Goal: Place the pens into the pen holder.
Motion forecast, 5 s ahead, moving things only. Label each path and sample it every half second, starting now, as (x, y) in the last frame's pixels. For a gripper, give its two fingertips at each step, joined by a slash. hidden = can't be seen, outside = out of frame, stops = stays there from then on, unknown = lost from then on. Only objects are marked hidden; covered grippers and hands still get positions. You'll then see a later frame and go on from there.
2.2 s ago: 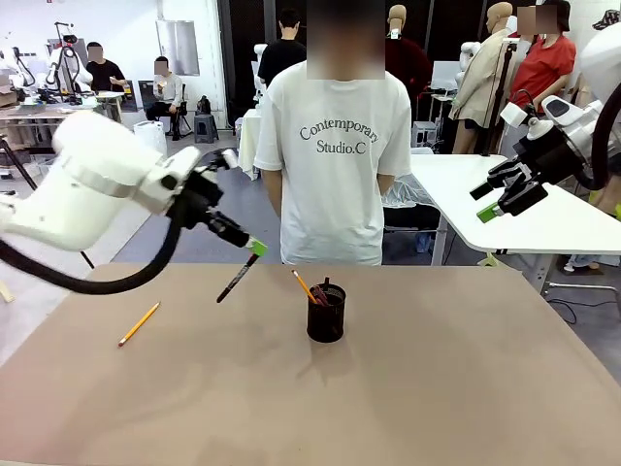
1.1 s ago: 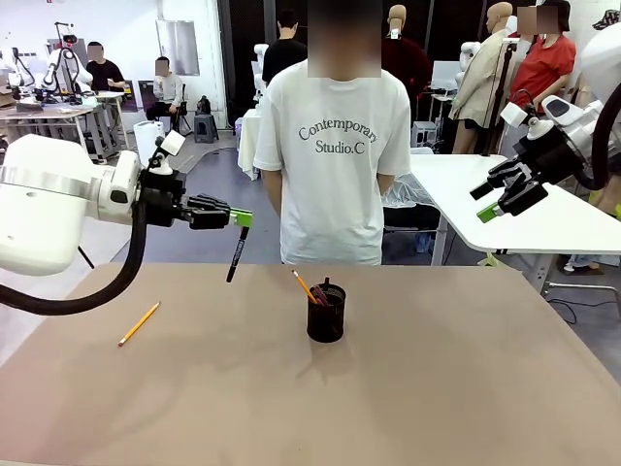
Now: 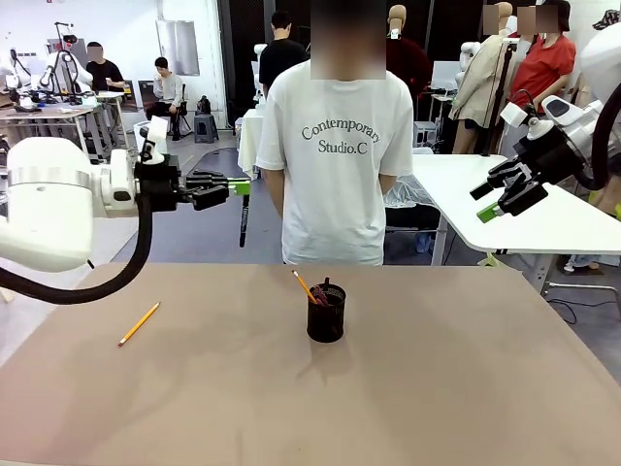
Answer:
black marker with red end: (244, 216) (276, 207) (284, 208) (290, 222) (316, 240) (331, 256) (337, 271) (327, 300) (323, 307) stops
robot's left gripper: (249, 189)/(249, 186) (278, 181)/(278, 178) (288, 180)/(288, 178) (295, 198)/(295, 195) (319, 216)/(319, 213) (332, 232)/(333, 229) (339, 245)/(339, 242) (338, 250)/(340, 243) (333, 254)/(338, 237) (329, 259)/(335, 238) (329, 259)/(335, 238)

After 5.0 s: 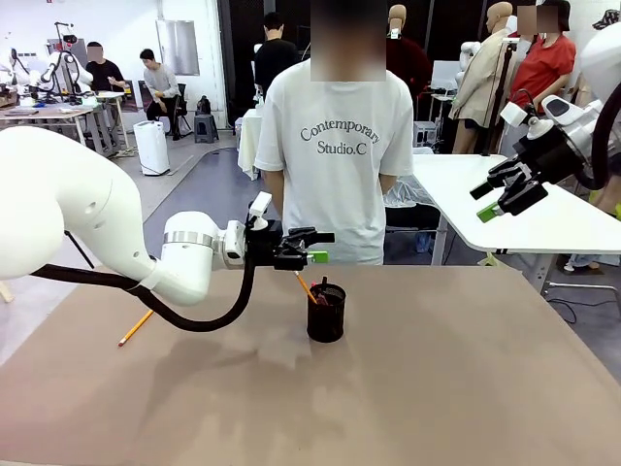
robot's left gripper: (329, 259)/(335, 238) (313, 250)/(315, 233) (270, 252)/(263, 236) (230, 277)/(208, 262) (223, 275)/(199, 263) (223, 291)/(198, 277) (170, 298)/(136, 283) (157, 294)/(118, 285) (149, 302)/(112, 289) stops

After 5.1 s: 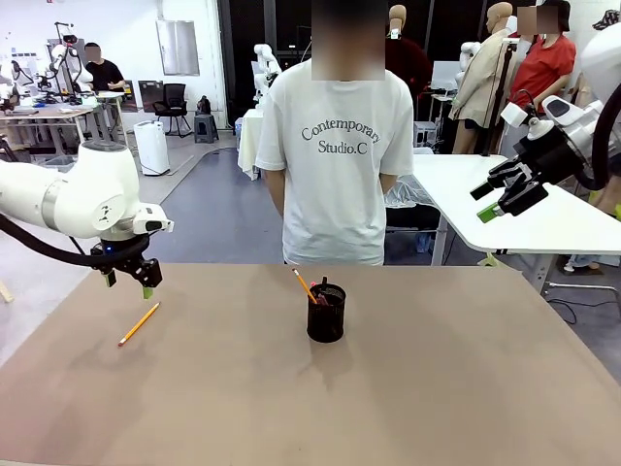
yellow pencil: (140, 324) (140, 324) (140, 324) (140, 324) (140, 324) (137, 324) (156, 309) (177, 281) (172, 273) (170, 275) (198, 264)
robot's left gripper: (146, 298)/(112, 286) (148, 301)/(116, 289) (159, 309)/(128, 298) (161, 314)/(132, 305) (155, 316)/(140, 311) (149, 314)/(147, 313) (168, 301)/(166, 301) (193, 265)/(192, 265) (185, 258)/(186, 257) (181, 262)/(182, 261) (207, 247)/(208, 246)

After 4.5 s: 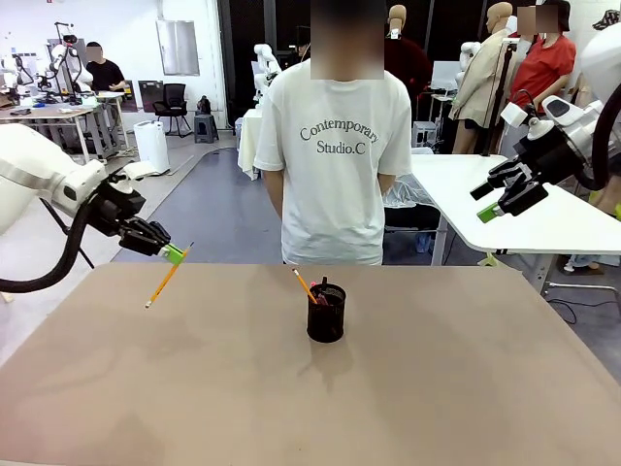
yellow pencil: (170, 275) (198, 264) (243, 235) (275, 226) (278, 227) (288, 231) (298, 235) (309, 239) (319, 243) (325, 255) (327, 270)
robot's left gripper: (181, 262)/(182, 261) (207, 247)/(208, 246) (247, 220)/(248, 218) (277, 217)/(278, 214) (275, 217)/(275, 214) (280, 221)/(281, 218) (295, 225)/(296, 222) (308, 227)/(309, 225) (317, 231)/(318, 229) (325, 244)/(326, 242) (332, 249)/(333, 247)

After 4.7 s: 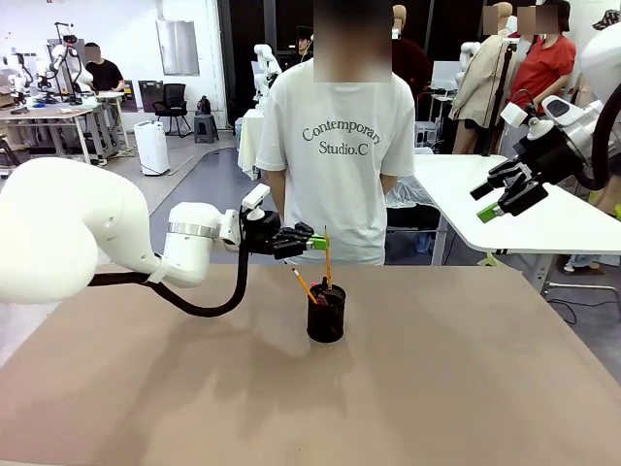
yellow pencil: (328, 259) (326, 277) (324, 295) stops
robot's left gripper: (328, 246)/(329, 244) (334, 251)/(335, 249) (332, 253)/(338, 246) (324, 257)/(339, 240) (321, 262)/(340, 243) (319, 263)/(338, 244) (305, 254)/(320, 236) (292, 257)/(302, 237) (271, 256)/(273, 234) (251, 250)/(249, 229) (241, 241)/(238, 219)

